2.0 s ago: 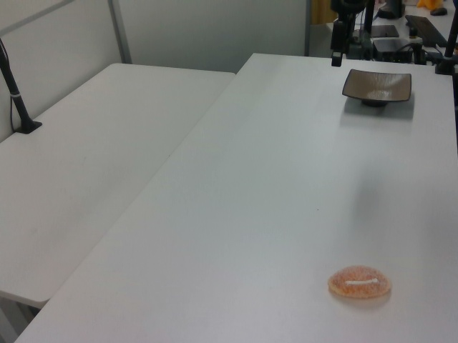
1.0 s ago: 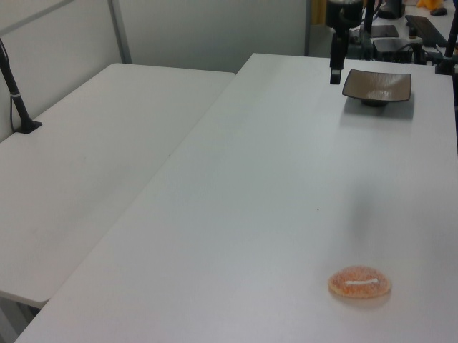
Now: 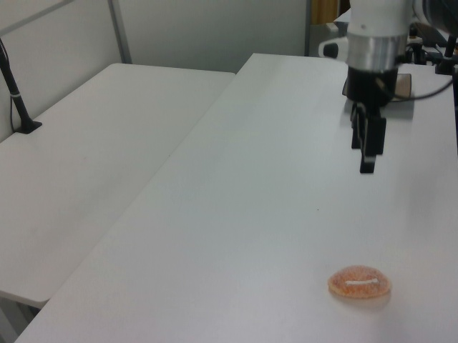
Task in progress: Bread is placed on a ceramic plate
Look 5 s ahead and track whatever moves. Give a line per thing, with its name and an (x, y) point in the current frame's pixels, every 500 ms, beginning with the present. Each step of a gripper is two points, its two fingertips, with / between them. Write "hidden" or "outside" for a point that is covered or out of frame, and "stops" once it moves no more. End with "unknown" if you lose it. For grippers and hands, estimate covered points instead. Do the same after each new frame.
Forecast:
oval bread roll: (359, 282) (359, 282) (359, 282) (359, 282) (359, 281) (357, 278) (348, 265) (332, 224) (330, 158) (334, 105) (342, 75)
gripper: (357, 152)/(366, 174) (370, 217)/(382, 246) (369, 247)/(381, 280) (360, 260)/(369, 293) (359, 263)/(369, 296) (360, 275)/(364, 290) (352, 270)/(355, 279) (333, 227)/(334, 235) (330, 153)/(328, 160) (337, 100)/(336, 105) (343, 75)/(342, 79)

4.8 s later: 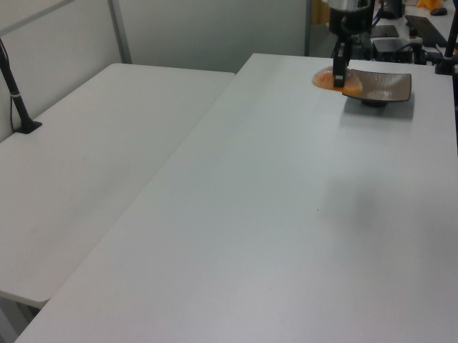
oval bread roll: (338, 81) (352, 62) (359, 58) (364, 67) (368, 80) (370, 84) (371, 89) stops
gripper: (340, 81)/(339, 86) (355, 60)/(354, 64) (361, 58)/(361, 62) (369, 68)/(369, 71) (371, 81)/(372, 85) (373, 83)/(374, 90) (373, 79)/(375, 91) (375, 54)/(376, 67) (378, 23)/(373, 33) (378, 14)/(364, 21) (363, 35)/(350, 45)

